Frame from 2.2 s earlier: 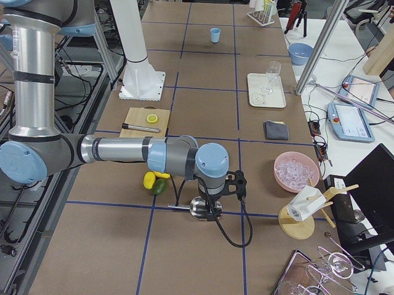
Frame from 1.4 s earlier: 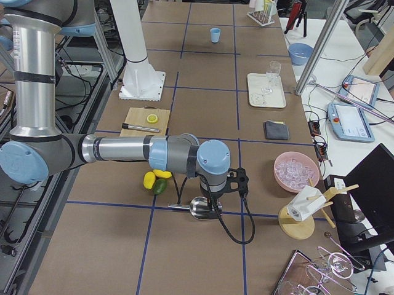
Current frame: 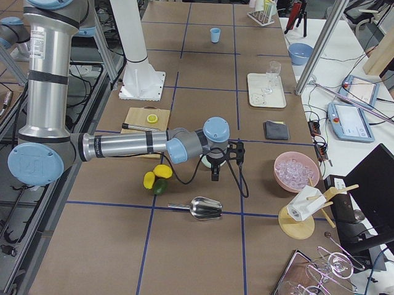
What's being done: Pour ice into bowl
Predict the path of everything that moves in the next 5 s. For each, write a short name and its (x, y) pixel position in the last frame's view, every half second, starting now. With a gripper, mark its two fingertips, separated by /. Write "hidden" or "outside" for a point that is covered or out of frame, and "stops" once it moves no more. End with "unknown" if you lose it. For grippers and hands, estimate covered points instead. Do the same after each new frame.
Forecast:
pale green bowl: (214, 159) (214, 159) (214, 158) (216, 153) (217, 148) (221, 125) (219, 94) (215, 71) (215, 69) (214, 67) (214, 65)
robot's left gripper: outside/(221, 3) (222, 2)/(219, 7) (221, 3)/(218, 8) (221, 4)/(218, 9) (217, 13)/(215, 18) (209, 23)/(208, 28) (206, 24)/(205, 30) (207, 26)/(205, 32) (208, 26)/(207, 31) (211, 28)/(210, 34) (212, 28)/(212, 34)
robot's right gripper: (216, 158)/(215, 177) (217, 154)/(215, 171) (214, 157)/(213, 173) (212, 163)/(211, 171) (213, 157)/(213, 158) (218, 131)/(218, 132) (218, 98)/(217, 99) (212, 72)/(212, 73) (214, 69)/(213, 69) (212, 68)/(211, 69) (215, 58)/(210, 67)

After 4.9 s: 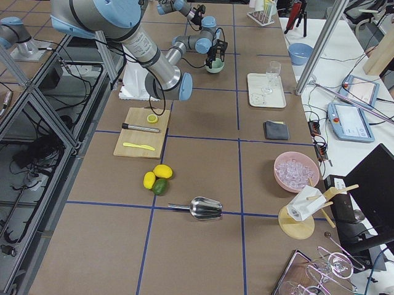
robot's left gripper: (212, 28)/(211, 34) (214, 30)/(213, 37) (215, 32)/(214, 39) (216, 34)/(215, 41) (216, 33)/(215, 40) (216, 34)/(216, 40) (217, 35)/(216, 39) (217, 34)/(217, 39) (221, 33)/(220, 38) stops
robot's right gripper: (214, 61)/(210, 68) (216, 56)/(212, 66) (220, 58)/(216, 67) (226, 61)/(223, 70) (229, 63)/(226, 73) (229, 65)/(226, 75) (228, 66)/(225, 76) (226, 67)/(224, 77) (224, 68)/(222, 79) (222, 70)/(220, 81) (221, 71)/(218, 82)

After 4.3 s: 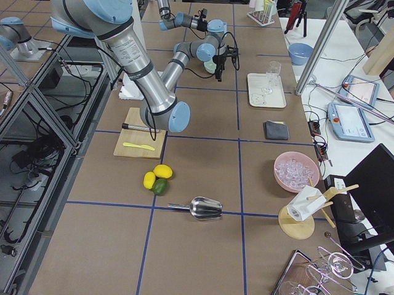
light blue cup: (219, 28) (218, 30) (217, 33) (217, 36) stops
robot's left gripper: (223, 30)/(222, 35) (223, 31)/(223, 38) (222, 33)/(220, 42) (222, 36)/(220, 45) (222, 34)/(221, 44) (222, 37)/(221, 45) (222, 36)/(221, 43) (222, 36)/(221, 42) stops

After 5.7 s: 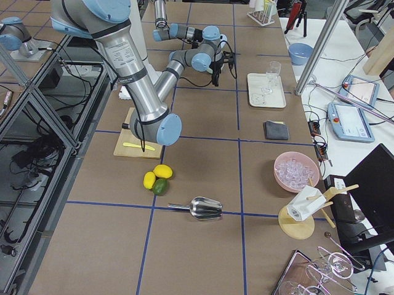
light blue cup: (219, 38) (219, 35) (219, 33) (218, 30) (216, 27) (214, 24) (214, 25) (215, 27) (215, 29) (215, 31) (215, 33)
robot's left gripper: (222, 38)/(221, 44) (223, 38)/(221, 44) (224, 33)/(220, 39) (222, 25)/(218, 32) (220, 21)/(216, 29) (219, 22)/(214, 29) (217, 24)/(214, 30) (218, 25)/(216, 31) (218, 28)/(217, 33) (218, 30)/(216, 35) (217, 31)/(215, 36)

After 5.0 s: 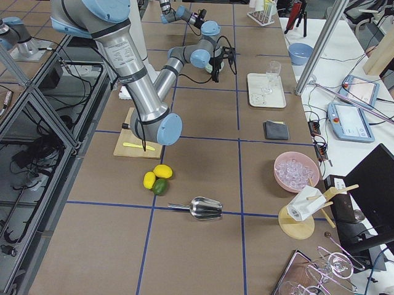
robot's left gripper: (217, 31)/(215, 36) (217, 30)/(214, 37) (216, 31)/(213, 38) (216, 31)/(213, 38) (216, 31)/(213, 37) (216, 30)/(214, 36) (217, 27)/(214, 34) (218, 24)/(215, 30) (224, 17)/(221, 25) (229, 12)/(224, 21) (233, 5)/(226, 14)
robot's right gripper: (219, 69)/(217, 82) (219, 69)/(217, 81) (219, 69)/(217, 82) (219, 69)/(217, 82) (219, 69)/(217, 82) (219, 69)/(217, 81) (219, 69)/(217, 81) (218, 69)/(216, 81) (212, 68)/(210, 80) (208, 66)/(206, 77) (211, 64)/(208, 74)

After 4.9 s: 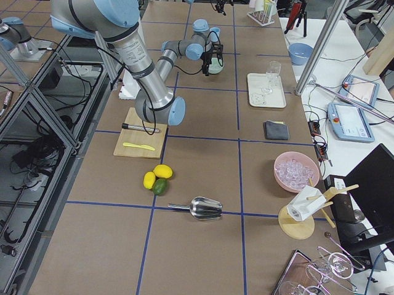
pale green bowl: (214, 65) (214, 65) (214, 65) (214, 65) (214, 64) (215, 58) (215, 62) (216, 80) (216, 101) (212, 133) (209, 152)
robot's left gripper: (233, 6)/(226, 15) (232, 6)/(224, 14) (232, 6)/(224, 14) (229, 5)/(222, 12) (228, 4)/(222, 10) (228, 4)/(221, 10) (229, 4)/(223, 11) (228, 2)/(224, 8) outside/(223, 3) stops
robot's right gripper: (210, 65)/(207, 75) (215, 62)/(212, 72) (214, 64)/(212, 74) (212, 69)/(209, 78) (211, 71)/(211, 72) (212, 64)/(212, 65) (213, 67)/(213, 67) (216, 85)/(216, 85) (216, 112)/(216, 112) (210, 146)/(210, 147) (209, 162)/(209, 163)

